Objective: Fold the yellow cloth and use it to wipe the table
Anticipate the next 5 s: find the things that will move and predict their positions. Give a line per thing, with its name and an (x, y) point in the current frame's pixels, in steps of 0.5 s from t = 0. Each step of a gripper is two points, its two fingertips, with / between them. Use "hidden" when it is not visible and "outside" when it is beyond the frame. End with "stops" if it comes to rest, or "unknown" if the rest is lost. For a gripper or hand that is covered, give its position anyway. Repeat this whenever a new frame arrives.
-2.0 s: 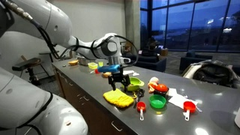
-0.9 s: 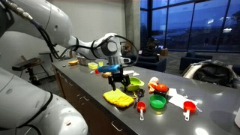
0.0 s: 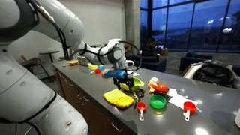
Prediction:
yellow knitted cloth: (119, 98) (119, 98) (119, 98) (119, 98) (119, 98) (119, 98) (119, 98) (118, 98) (117, 96) (115, 95) (115, 95)
gripper: (131, 92)/(120, 90) (131, 102)/(122, 98) (131, 103)/(121, 99) (130, 104)/(121, 100) (129, 106)/(120, 101) (129, 108)/(120, 103) (130, 108)/(123, 104) (125, 103)/(125, 103) (121, 96)/(120, 96) (115, 91)/(114, 91) (113, 91)/(112, 91)

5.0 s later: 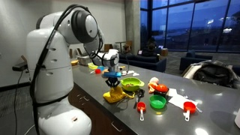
gripper: (113, 91)/(112, 91) (112, 94)/(111, 93) (113, 94)/(110, 94) (117, 92)/(110, 91) (121, 89)/(113, 88) (118, 92)/(116, 92) (115, 96)/(115, 96) (112, 96)/(112, 96) (109, 93)/(109, 93) (107, 90)/(107, 90) (110, 91)/(110, 91)

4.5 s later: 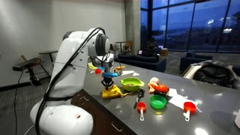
yellow knitted cloth: (112, 92) (112, 93) (113, 94) (114, 95) (115, 97) (119, 100) (122, 104) (122, 104) (117, 99) (113, 94) (110, 91)
gripper: (107, 90)/(107, 90) (111, 91)/(111, 91) (116, 93)/(116, 93) (114, 96)/(114, 95) (116, 98)/(116, 98) (120, 101)/(120, 101) (124, 106)/(124, 105) (123, 104)/(123, 104) (118, 99)/(118, 99) (114, 93)/(114, 93) (111, 90)/(111, 90)

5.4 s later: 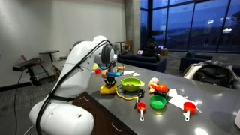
yellow knitted cloth: (109, 90) (111, 90) (114, 92) (117, 95) (120, 99) (121, 101) stops
gripper: (110, 89)/(110, 89) (112, 89)/(112, 89) (116, 91)/(116, 91) (119, 95)/(119, 95) (122, 99)/(122, 99) (124, 101)/(122, 101) (126, 101)/(120, 99) (128, 98)/(119, 96) (128, 95)/(119, 93) (128, 91)/(120, 89) (130, 88)/(122, 86)

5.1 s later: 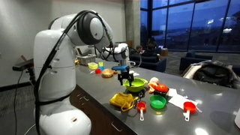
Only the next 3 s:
gripper: (130, 86)/(122, 85) (133, 82)/(125, 81) (139, 79)/(131, 78) (143, 78)/(134, 76) (148, 80)/(138, 77) (150, 82)/(141, 79) (150, 82)/(141, 79)

